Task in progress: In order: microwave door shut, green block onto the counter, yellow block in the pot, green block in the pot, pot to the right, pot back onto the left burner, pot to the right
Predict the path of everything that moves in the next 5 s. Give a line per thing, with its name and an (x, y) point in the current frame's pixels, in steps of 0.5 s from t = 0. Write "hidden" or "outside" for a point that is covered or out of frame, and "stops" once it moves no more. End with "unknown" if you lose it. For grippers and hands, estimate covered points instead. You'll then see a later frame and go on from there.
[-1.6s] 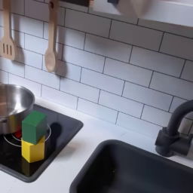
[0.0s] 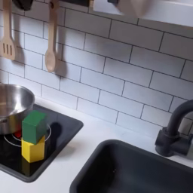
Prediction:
white microwave door: (145, 10) (145, 10) (145, 10) (145, 10) (145, 10) (145, 10) (146, 9) (148, 9) (150, 8) (153, 7) (153, 6)
gripper: outside (13, 14) (5, 45) (47, 80) (93, 87) (118, 67) (119, 60) (125, 51) (128, 45) (132, 40) (116, 46)

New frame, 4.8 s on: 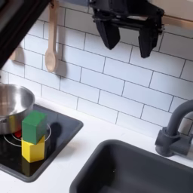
green block: (34, 127) (34, 127) (34, 127) (34, 127) (34, 127) (34, 127) (34, 127) (34, 127) (34, 127) (34, 127) (58, 139)
gripper: (131, 43) (82, 56) (35, 72) (18, 79) (8, 85) (8, 93) outside outside outside outside (12, 114)

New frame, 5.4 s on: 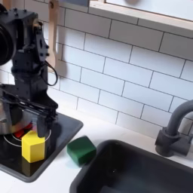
green block: (81, 151) (74, 148) stops
yellow block: (33, 147) (33, 147) (33, 147) (33, 147) (33, 147) (33, 147) (31, 148) (28, 133) (16, 110) (3, 87) (0, 86)
gripper: (30, 122) (34, 128) (33, 130) (34, 136) (34, 143) (33, 147) (32, 144) (33, 129) (20, 98) (3, 79) outside

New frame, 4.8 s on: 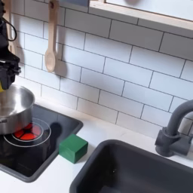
yellow block: (0, 81) (0, 93) (10, 111) stops
gripper: outside outside outside (14, 95) (41, 114) (50, 123) (50, 123) (62, 122) (68, 127) (74, 136) (76, 143)

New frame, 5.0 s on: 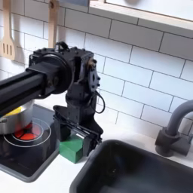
green block: (74, 148) (74, 149) (74, 149) (73, 146) (73, 143) (62, 129) (45, 109) (27, 92) (6, 84) (1, 87) (0, 90)
gripper: (76, 143) (75, 147) (76, 147) (75, 148) (74, 146) (75, 127) (56, 105) (29, 83) (10, 79) (4, 81) (5, 85)

